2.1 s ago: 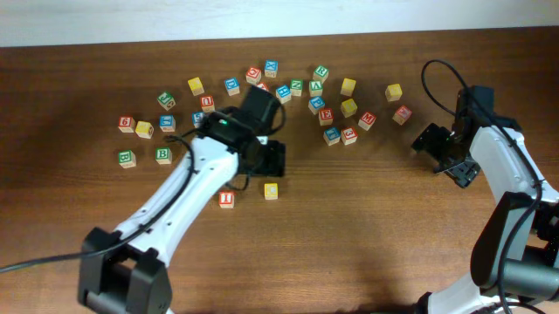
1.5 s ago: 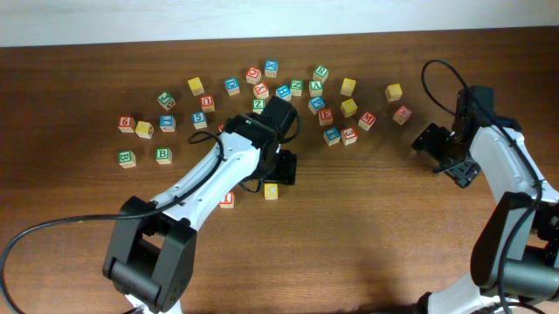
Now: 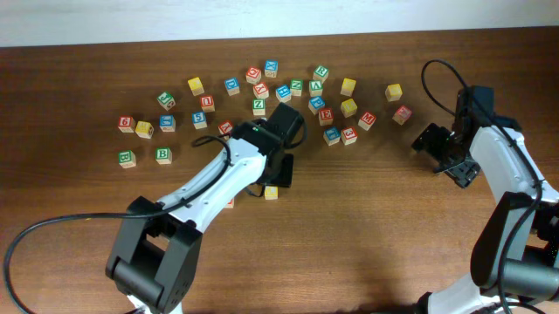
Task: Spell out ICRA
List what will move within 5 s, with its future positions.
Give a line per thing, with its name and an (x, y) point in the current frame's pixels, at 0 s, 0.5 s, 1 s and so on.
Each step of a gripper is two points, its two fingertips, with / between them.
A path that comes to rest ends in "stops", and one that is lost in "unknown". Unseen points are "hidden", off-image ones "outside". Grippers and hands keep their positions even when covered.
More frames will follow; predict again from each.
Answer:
yellow letter C block: (271, 191) (271, 191) (271, 191) hidden (268, 193) (261, 196) (255, 198) (250, 199) stops
robot's left gripper: (260, 176)/(282, 178) (261, 184)/(278, 185) (263, 185)/(276, 186) (263, 188)/(274, 189) (266, 186)/(274, 186) (258, 191)/(266, 191) (248, 195)/(254, 196) (239, 193)/(250, 193) (236, 192)/(254, 192) (243, 178)/(253, 178) (260, 186)/(260, 186)

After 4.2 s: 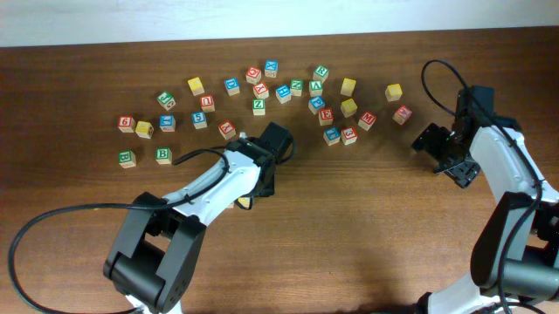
robot's left gripper: (237, 187)/(255, 187) (253, 180)/(253, 180) (260, 187)/(261, 187) (260, 187)/(261, 187) (259, 190)/(259, 190) (259, 188)/(259, 188) (255, 192)/(255, 192) (254, 192)/(254, 192) (251, 196)/(253, 196) (254, 193)/(254, 193) (264, 193)/(264, 193)

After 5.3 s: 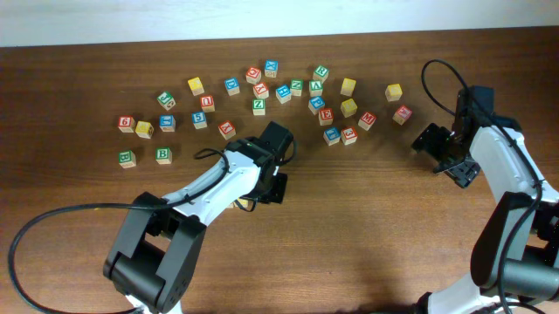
robot's left gripper: (267, 195)/(267, 195) (267, 195)/(267, 195) (267, 196)/(267, 196) (262, 195)/(262, 195) (253, 194)/(253, 194) (250, 195)/(250, 195) (248, 197)/(248, 197) (248, 196)/(249, 196) (250, 130)/(250, 130) (166, 133)/(166, 133) (155, 149)/(184, 134)

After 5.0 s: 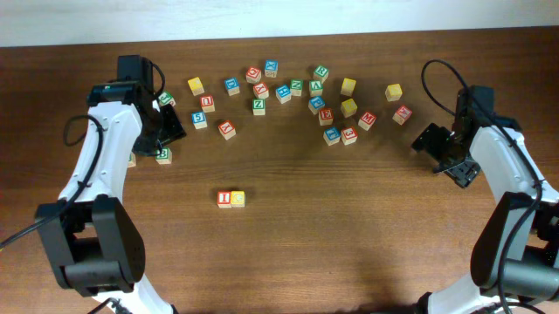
robot's left gripper: (159, 146)/(181, 135) (151, 154)/(189, 135) (164, 142)/(176, 136) (180, 137)/(181, 137) (220, 139)/(221, 138) (218, 135)/(219, 135) (240, 140)/(242, 140) (236, 142)/(239, 142) (223, 142)/(250, 140) (181, 136)/(181, 136) (121, 152)/(159, 132)

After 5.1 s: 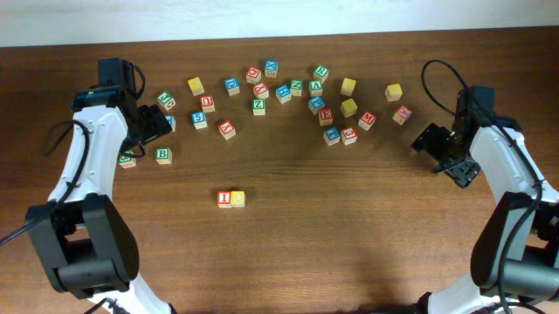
robot's right gripper: (420, 150)/(451, 176) (420, 150)/(451, 176) (420, 150)/(451, 176) (421, 140)/(452, 166) (394, 65)/(401, 70) (328, 16)/(373, 31) (312, 66)/(338, 73) (310, 71)/(333, 81) (310, 64)/(328, 72) (314, 75)/(327, 81) (316, 78)/(333, 81)

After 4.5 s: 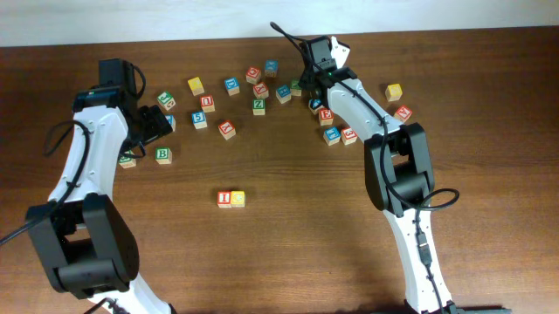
robot's right gripper: (314, 75)/(327, 81) (316, 78)/(333, 81) (315, 77)/(334, 78) (327, 72)/(332, 72) (337, 36)/(343, 36) (360, 48)/(366, 48) (303, 140)/(308, 138) (271, 191)/(276, 189) (274, 192)/(279, 190) (266, 189)/(293, 182) (282, 144)/(320, 142)

